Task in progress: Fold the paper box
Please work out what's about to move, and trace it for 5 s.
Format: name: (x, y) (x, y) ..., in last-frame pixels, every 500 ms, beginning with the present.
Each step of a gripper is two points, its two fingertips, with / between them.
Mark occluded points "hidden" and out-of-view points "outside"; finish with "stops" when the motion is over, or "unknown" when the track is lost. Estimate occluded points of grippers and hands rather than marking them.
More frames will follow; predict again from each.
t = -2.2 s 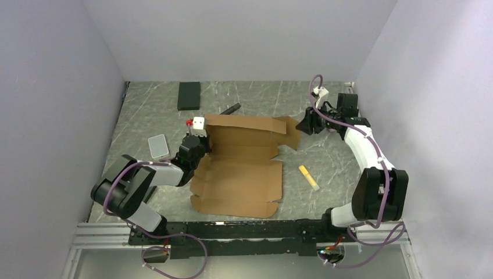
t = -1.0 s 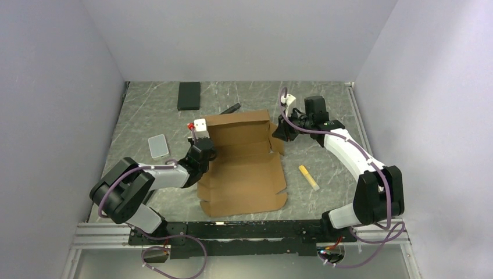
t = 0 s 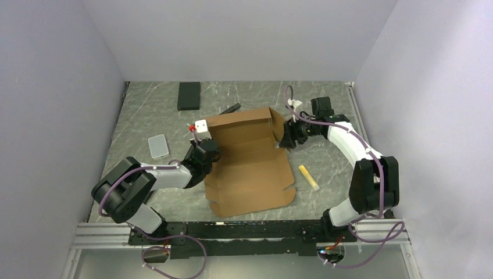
brown cardboard box: (248, 162) (249, 160) (252, 157) (253, 153) (251, 158) (252, 163) (253, 161) (255, 155) (255, 152) stops
robot's right gripper: (280, 145)/(286, 139) (285, 136)/(285, 136) (282, 131)/(283, 131) (278, 126)/(278, 126) (286, 127)/(297, 120) (293, 123)/(304, 113) (298, 133)/(300, 132) (288, 125)/(288, 125) (280, 123)/(280, 123) (277, 123)/(277, 123) (278, 120)/(278, 120)

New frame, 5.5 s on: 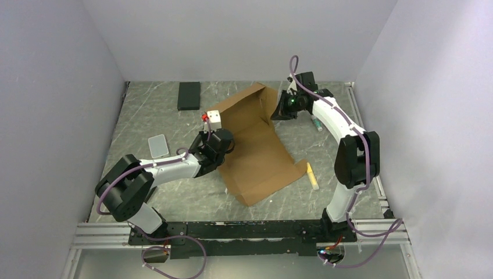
brown cardboard box: (257, 146) (256, 148) (257, 149) (260, 152) (258, 155) (257, 158) (257, 159) (257, 161) (262, 162) (268, 161) (269, 162)
robot's left gripper: (212, 133)/(212, 133) (211, 135)/(211, 135) (211, 135)/(211, 135) (214, 136)/(214, 136) (215, 135)/(215, 135) (219, 131)/(219, 131) (219, 133)/(219, 133) (220, 136)/(220, 136) (221, 140)/(221, 140) (225, 142)/(225, 142) (223, 144)/(223, 144)
robot's right gripper: (271, 118)/(271, 118) (266, 124)/(266, 124) (262, 125)/(263, 125) (273, 128)/(273, 128) (274, 139)/(283, 134) (289, 129)/(300, 118) (291, 141)/(300, 127) (280, 132)/(286, 121) (274, 125)/(280, 117) (282, 116)/(283, 115) (278, 121)/(282, 119)

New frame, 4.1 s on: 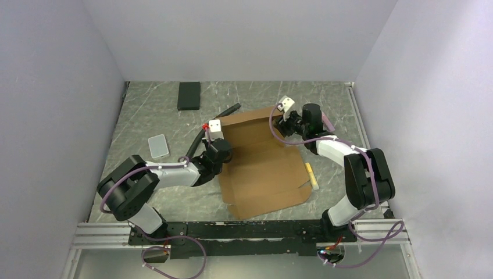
robot's left gripper: (221, 141)/(221, 141) (225, 143)/(225, 143) (224, 144)/(224, 144) (225, 144)/(225, 144) (228, 143)/(228, 143) (227, 145)/(227, 145) (225, 143)/(225, 143) (221, 147)/(231, 142) (208, 140)/(225, 132) (208, 137)/(225, 131) (220, 137)/(221, 136)
robot's right gripper: (274, 125)/(280, 119) (281, 115)/(282, 115) (279, 121)/(283, 118) (280, 118)/(288, 113) (285, 115)/(285, 114) (281, 116)/(288, 112) (280, 117)/(294, 106) (289, 121)/(302, 109) (289, 123)/(301, 111) (287, 125)/(298, 114) (287, 127)/(298, 116)

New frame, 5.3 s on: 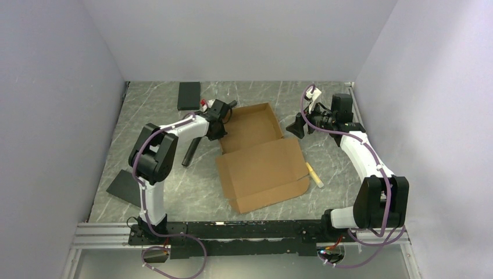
brown cardboard box: (260, 158) (261, 162) (261, 162) (253, 167) stops
green and white glue stick: (316, 123) (316, 123) (316, 123) (316, 123) (316, 123) hidden (316, 123) (316, 123) (316, 123) (306, 118) (290, 122)
robot's left gripper: (219, 138)/(219, 138) (211, 142)/(224, 138) (213, 135)/(220, 134) (217, 138)/(217, 138) (213, 134)/(220, 133) (205, 130)/(222, 128) (194, 129)/(213, 130) (182, 133)/(203, 136) (182, 133)/(203, 136) (179, 133)/(200, 136) (177, 133)/(198, 135)
robot's right gripper: (287, 128)/(297, 117) (286, 129)/(296, 118) (286, 129)/(296, 118) (289, 129)/(298, 119) (289, 129)/(298, 119) (294, 135)/(304, 123) (310, 129)/(321, 124) (313, 122)/(319, 120) (314, 125)/(317, 124) (306, 119)/(308, 117) (288, 124)/(290, 122)

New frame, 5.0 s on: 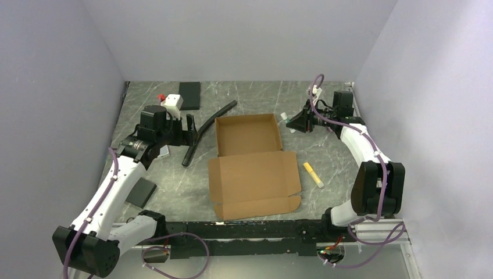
yellow highlighter: (313, 175) (313, 175) (313, 175) (313, 175) (313, 175) (313, 175) (313, 175) (313, 175) (315, 168) (318, 158) (299, 133)
green and white glue stick: (288, 123) (274, 131) (263, 143) (257, 147) stops
robot's right gripper: (287, 124)/(289, 122) (273, 132)/(274, 130) (266, 136)/(273, 128) (290, 141)/(296, 126) (299, 156)/(304, 140) (305, 164)/(310, 148) (308, 167)/(312, 152) (309, 174)/(314, 162) (314, 166)/(315, 163) (315, 161)/(316, 159) (292, 130)/(293, 127)

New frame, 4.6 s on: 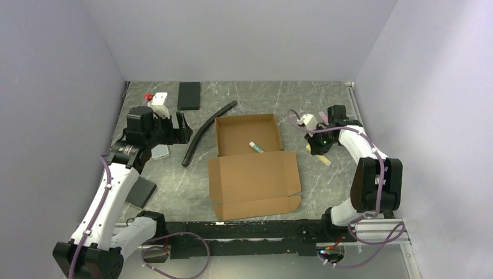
yellow highlighter: (319, 155) (291, 132) (269, 135) (260, 142) stops
pink highlighter: (327, 121) hidden hidden (327, 121) hidden (327, 121) (327, 121) (327, 121) (325, 120) (307, 123) (275, 136)
robot's right gripper: (313, 152)/(315, 150) (279, 128)/(280, 125) (264, 132)/(264, 129) (256, 140)/(258, 127) (289, 126)/(296, 114) (320, 125)/(332, 118) (322, 131)/(334, 125) (323, 124)/(333, 121) (328, 122)/(329, 121) (306, 115)/(308, 113) (274, 140)/(274, 137)

